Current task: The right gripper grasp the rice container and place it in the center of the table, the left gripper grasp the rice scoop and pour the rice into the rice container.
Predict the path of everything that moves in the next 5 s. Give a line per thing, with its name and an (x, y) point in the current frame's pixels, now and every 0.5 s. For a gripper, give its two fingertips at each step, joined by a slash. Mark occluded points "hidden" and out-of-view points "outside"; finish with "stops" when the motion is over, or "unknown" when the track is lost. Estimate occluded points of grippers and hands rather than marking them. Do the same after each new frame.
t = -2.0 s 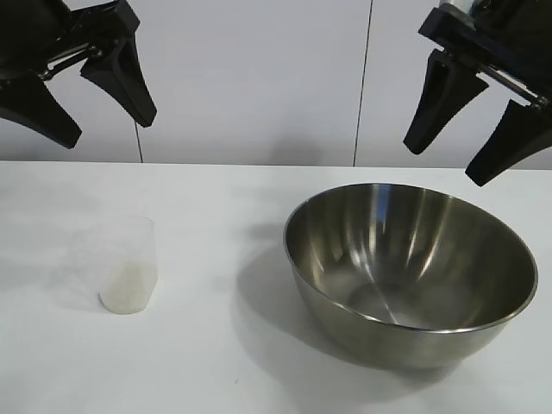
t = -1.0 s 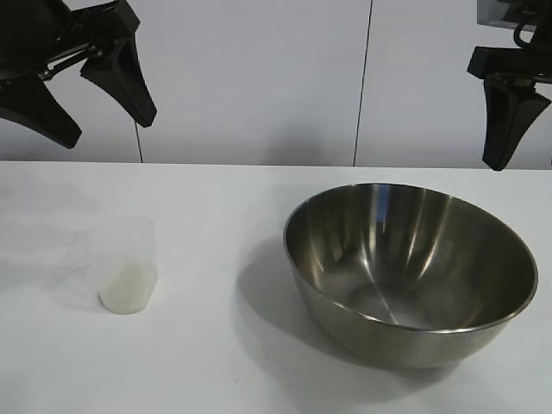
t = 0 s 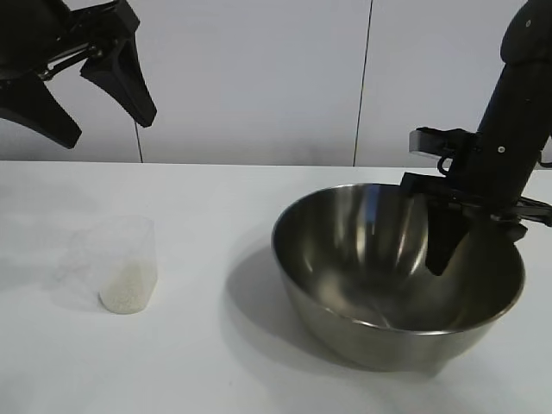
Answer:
stainless steel bowl: (398, 276) (374, 238) (295, 220) (279, 256) (274, 267) stops
left gripper: (74, 142)/(150, 122) (74, 142)/(150, 122) (74, 142)/(150, 122) (74, 142)/(150, 122) (74, 142)/(150, 122) (75, 142)/(150, 121) (75, 141)/(150, 121) (76, 133)/(151, 114) (78, 119)/(150, 103) (48, 103)/(118, 99) (21, 188)/(39, 176)
right gripper: (436, 272)/(483, 269) (450, 244)/(467, 244) (385, 231)/(401, 233) (367, 265)/(382, 265) (352, 253)/(394, 263) (385, 166)/(436, 185) (418, 80)/(478, 106) (420, 87)/(480, 113) (416, 114)/(477, 139) (417, 128)/(476, 152) (417, 128)/(475, 152)

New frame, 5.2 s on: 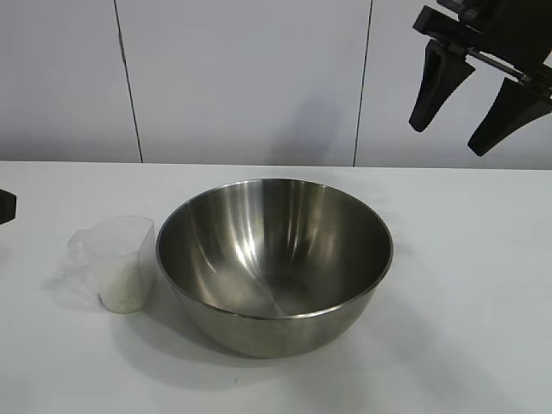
clear plastic rice scoop: (118, 263) (118, 263) (118, 263) (118, 263) (118, 263) (118, 263) (118, 263) (118, 263) (118, 263) (117, 262) (103, 256)
left gripper: (12, 216)/(14, 200) (54, 265)/(57, 252) (53, 329)/(57, 316) (49, 297)/(54, 284) (61, 273)/(65, 260) (59, 283)/(62, 270) (56, 293)/(59, 279) (56, 296)/(65, 278) (68, 297)/(86, 273) (90, 270)/(103, 250) (88, 260)/(93, 231)

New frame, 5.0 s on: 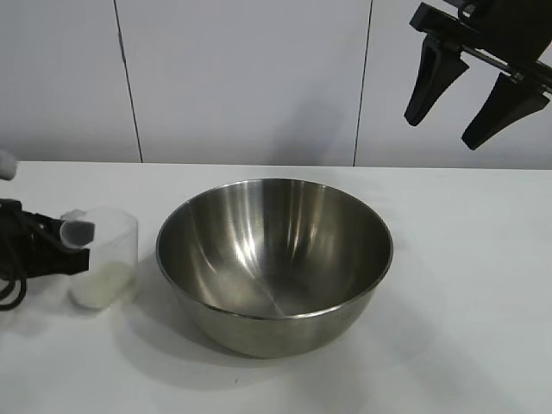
clear plastic rice scoop: (103, 256) (120, 176) (194, 172) (222, 185) (229, 187) (225, 197) (228, 170) (215, 116) (168, 114) (121, 112) (92, 177)
left gripper: (88, 260)/(93, 231) (92, 173)/(107, 149) (167, 191)/(185, 152) (206, 214)/(221, 167) (225, 201)/(241, 158) (216, 206)/(237, 166) (221, 189)/(234, 139) (210, 148)/(208, 86) (156, 130)/(153, 89) (101, 111)/(97, 92) (70, 170)/(75, 156)

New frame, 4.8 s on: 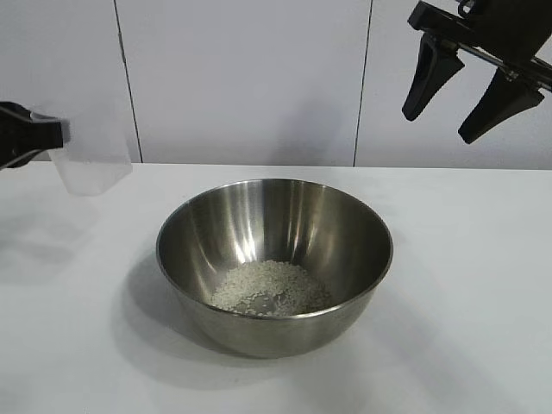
clear plastic rice scoop: (88, 146) (102, 242) (94, 246) (99, 247) stops
left gripper: (63, 138)/(69, 128) (86, 237)/(87, 217) (80, 246)/(78, 223) (69, 276)/(75, 253) (38, 288)/(47, 260) (16, 231)/(21, 204) (37, 153)/(48, 125) (45, 128)/(77, 105) (53, 62)/(88, 51) (74, 36)/(109, 23) (77, 6)/(107, 6)

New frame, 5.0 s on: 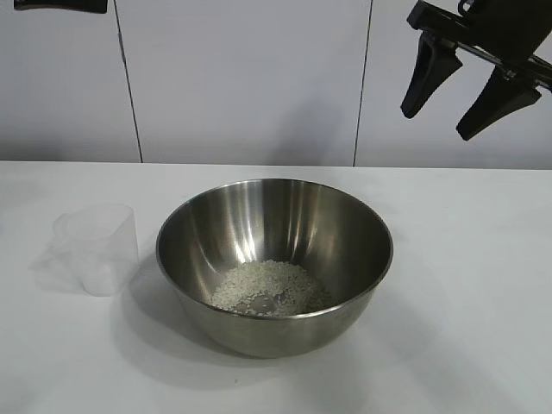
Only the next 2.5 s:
left gripper: (78, 3)/(107, 5) (133, 40)/(158, 16) (182, 97)/(208, 74) (187, 109)/(213, 85) (182, 115)/(214, 77) (176, 141)/(217, 87)
right gripper: (407, 114)/(463, 136) (396, 112)/(453, 143) (376, 92)/(428, 130) stops

